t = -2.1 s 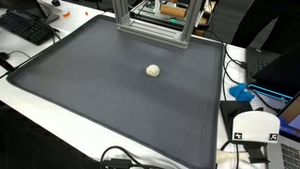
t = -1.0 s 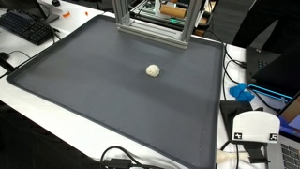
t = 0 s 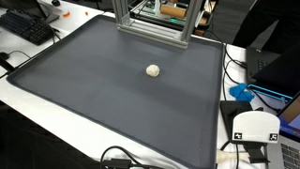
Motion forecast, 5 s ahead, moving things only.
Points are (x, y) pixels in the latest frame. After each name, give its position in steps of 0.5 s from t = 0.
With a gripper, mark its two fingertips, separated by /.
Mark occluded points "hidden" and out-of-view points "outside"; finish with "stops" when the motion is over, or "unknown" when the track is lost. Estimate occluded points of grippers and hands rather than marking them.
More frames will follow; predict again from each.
wooden roller with handle: (173, 8) (173, 8) (173, 8) (173, 8) (171, 6) (168, 8) (171, 23) (171, 32) (168, 35) (161, 43) (155, 51)
gripper: outside outside outside outside outside outside outside outside (164, 0)/(183, 2) (154, 16)/(171, 19) (149, 27)/(165, 30)

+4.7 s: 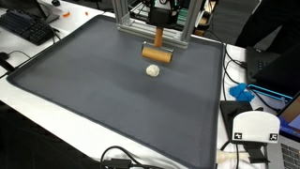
wooden roller with handle: (157, 47) (153, 55) (150, 62) (148, 66) (149, 65) (149, 64) (150, 62) (151, 60) (152, 58) (152, 60) (153, 62)
gripper: (151, 21)/(168, 24) (147, 31)/(163, 34) (145, 37)/(160, 40) (143, 41)/(159, 45) (145, 38)/(160, 42) (145, 37)/(160, 41) (146, 36)/(160, 40) (147, 32)/(162, 36) (148, 32)/(162, 36) stops

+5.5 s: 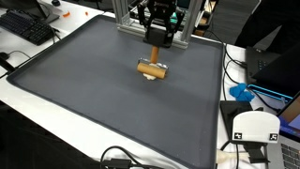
gripper: (149, 39)/(164, 43) (152, 31)/(166, 34) (151, 34)/(166, 38) (151, 39)/(166, 42) (151, 40)/(166, 44) (154, 36)/(167, 40) (154, 36)/(168, 39) (154, 31)/(168, 34) (155, 32)/(169, 35) (156, 37)/(169, 40) (156, 38)/(170, 41)

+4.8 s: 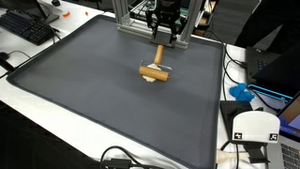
wooden roller with handle: (156, 67) (156, 61) (157, 45) (160, 29) (163, 14) (167, 7) (171, 6) (172, 7) stops
gripper: (156, 38)/(169, 42) (156, 34)/(170, 37) (155, 11)/(170, 14) outside outside outside outside outside outside outside outside

